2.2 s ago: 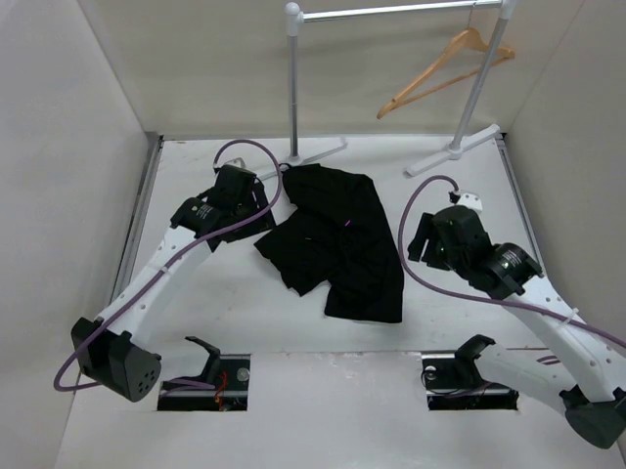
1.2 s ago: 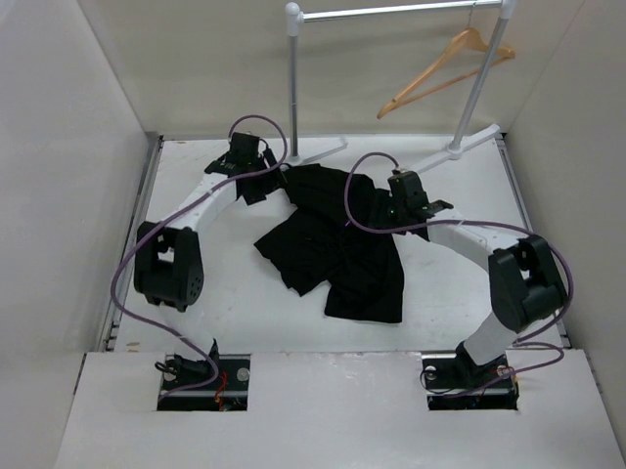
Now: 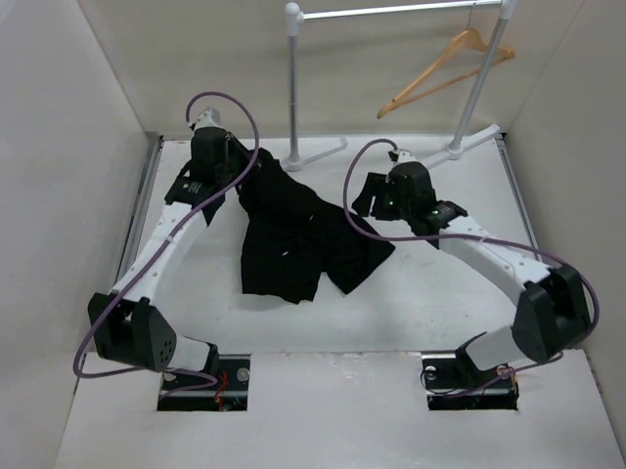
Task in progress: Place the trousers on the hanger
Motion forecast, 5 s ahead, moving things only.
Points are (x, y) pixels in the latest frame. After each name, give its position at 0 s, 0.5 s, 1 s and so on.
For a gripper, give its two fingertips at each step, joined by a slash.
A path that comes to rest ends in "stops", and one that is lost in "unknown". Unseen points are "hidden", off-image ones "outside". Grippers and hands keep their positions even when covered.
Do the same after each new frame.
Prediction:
black trousers: (301, 233) (298, 237) (295, 240) (286, 220) (278, 189) (308, 226) (337, 262) (345, 271) (347, 270) (350, 265) (356, 252)
robot's left gripper: (258, 161)/(260, 159) (232, 226)/(235, 224) (225, 237)/(227, 235) (209, 226)/(211, 223) (110, 95)/(112, 92) (268, 127)/(274, 123) (247, 214)/(268, 205) (201, 301)/(218, 282) (215, 284)/(217, 281) (210, 280)/(212, 278) (175, 219)/(176, 217)
robot's right gripper: (353, 205)/(371, 207) (316, 225)/(330, 226) (305, 225)/(319, 227) (307, 216)/(307, 216) (374, 166)/(374, 166) (411, 183)/(411, 183) (454, 212)/(467, 225) (415, 225)/(416, 226) (453, 206)/(469, 221) (467, 210)/(469, 213) (477, 178)/(477, 178)

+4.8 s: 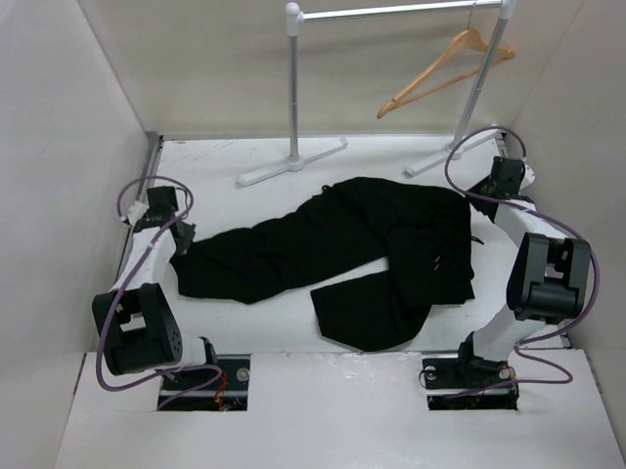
black trousers: (352, 259) (362, 240) (362, 236) (364, 243) (361, 244) (360, 244) (354, 241) (342, 240) (318, 250) (309, 246) (308, 249)
robot's left gripper: (188, 243)/(189, 241) (175, 190)/(176, 188) (145, 202)/(146, 199) (177, 206)/(178, 204) (194, 200)/(205, 191) (297, 303)/(321, 299) (323, 315)/(326, 315) (273, 271)/(275, 269) (184, 270)/(185, 267) (115, 276)/(119, 270) (121, 288)/(134, 273)
robot's right gripper: (470, 195)/(470, 195) (479, 162)/(479, 162) (496, 158)/(496, 158) (479, 172)/(479, 172) (479, 142)/(489, 158) (447, 193)/(451, 196) (455, 226)/(467, 238) (468, 263)/(478, 275) (472, 257)/(472, 257) (478, 259)/(478, 260) (476, 254)/(483, 270)

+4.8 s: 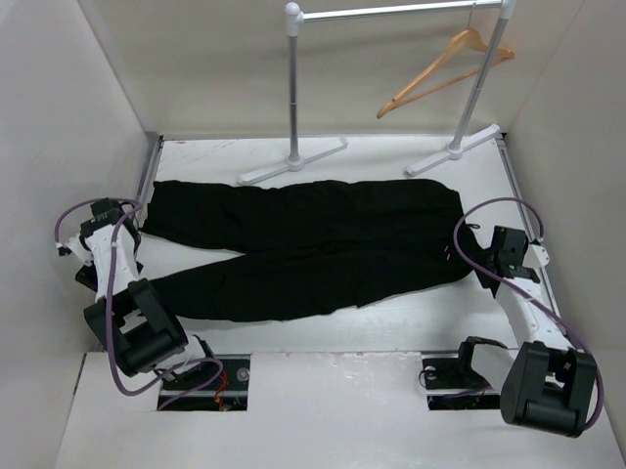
black trousers: (308, 249) (308, 249) (308, 249) (308, 249) (307, 251) (292, 259) (292, 262) (299, 259) (313, 251) (325, 244) (325, 244)
robot's left gripper: (116, 304)/(126, 290) (126, 284)/(140, 266) (142, 284)/(153, 265) (154, 281)/(156, 277) (138, 275)/(139, 273) (89, 275)/(90, 272) (131, 278)/(132, 276) (139, 273)/(141, 271) (144, 260)/(146, 258) (168, 249)/(170, 247) (149, 258)/(164, 241)
robot's right gripper: (475, 260)/(481, 272) (473, 242)/(482, 258) (437, 252)/(443, 257) (427, 258)/(436, 265) (428, 258)/(438, 266) (423, 260)/(434, 269) (437, 253)/(453, 267) (441, 203)/(454, 216) (446, 207)/(446, 207) (487, 172)/(494, 187) (435, 203)/(435, 203)

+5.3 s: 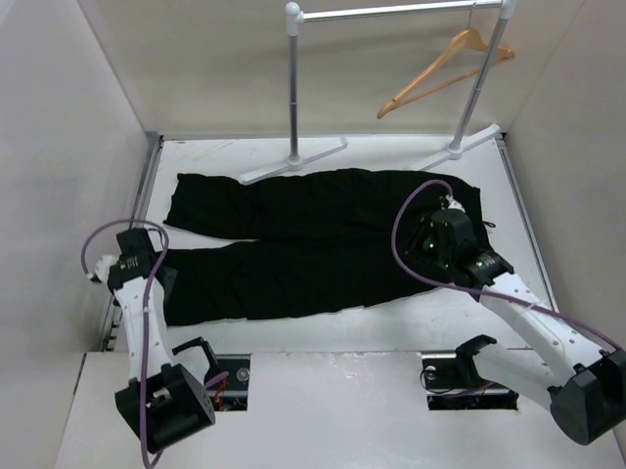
black trousers: (325, 244) (325, 244) (325, 244) (325, 243) (327, 239) (323, 231) (323, 223) stops
robot's left gripper: (159, 309)/(167, 289) (175, 334)/(178, 317) (185, 336)/(185, 324) (179, 315)/(179, 313) (171, 302)/(172, 299) (141, 283)/(143, 281) (152, 190)/(154, 189) (171, 176)/(176, 173) (187, 212)/(195, 204) (193, 208)/(201, 200) (195, 210)/(198, 207)
robot's right gripper: (394, 244)/(402, 248) (394, 257)/(407, 264) (410, 255)/(424, 264) (452, 263)/(461, 276) (469, 270)/(469, 271) (477, 268)/(477, 268) (485, 213)/(485, 213) (478, 174)/(478, 174) (472, 192)/(472, 192) stops

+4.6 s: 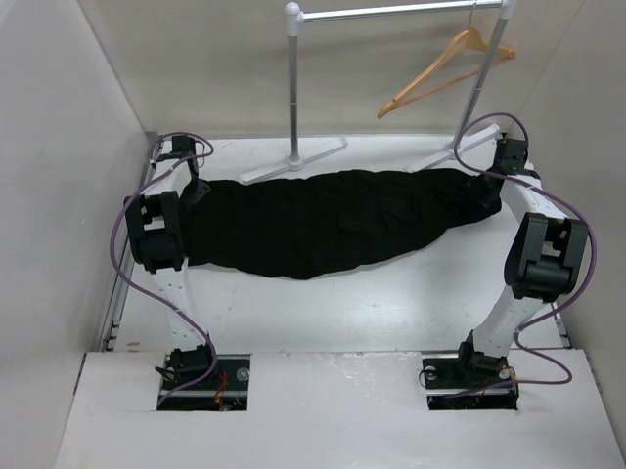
black trousers: (325, 221) (325, 221) (328, 219) (330, 212) (331, 207) (333, 206) (332, 206) (327, 208) (323, 211) stops
robot's left gripper: (194, 210)/(202, 203) (192, 208)/(195, 205) (184, 202)/(186, 200) (166, 165)/(167, 164) (167, 177)/(169, 176) (163, 192)/(175, 179) (187, 220)/(199, 206) (188, 225)/(190, 222) (162, 250)/(171, 233) (155, 260)/(163, 238) (184, 255)/(192, 235)
robot's right gripper: (469, 194)/(469, 194) (469, 195)/(469, 195) (470, 193)/(470, 193) (479, 167)/(479, 167) (470, 159)/(470, 159) (458, 151)/(467, 164) (447, 164)/(449, 166) (420, 194)/(424, 198) (422, 198)/(432, 209) (456, 195)/(465, 210) (466, 206)/(473, 220)

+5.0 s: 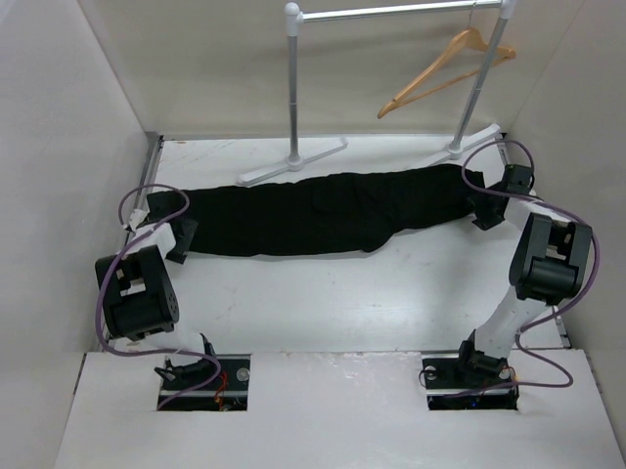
black trousers: (321, 213) (323, 216) (324, 237) (323, 249) (319, 249) (330, 249) (359, 246) (361, 244) (325, 252) (320, 254) (316, 257)
robot's left gripper: (184, 255)/(192, 235) (179, 249)/(180, 246) (162, 270)/(164, 264) (152, 253)/(162, 232) (220, 242)/(236, 225) (235, 255)/(252, 240) (286, 239)/(306, 228) (214, 247)/(228, 228) (187, 258)/(198, 236) (268, 240)/(285, 228) (241, 267)/(256, 253)
robot's right gripper: (466, 206)/(473, 220) (475, 215)/(475, 215) (486, 257)/(487, 261) (499, 227)/(507, 251) (486, 247)/(493, 268) (499, 239)/(499, 240) (543, 149)/(544, 150) (365, 147)/(366, 147) (240, 249)/(260, 247) (362, 221)/(364, 221) (388, 276)/(389, 276)

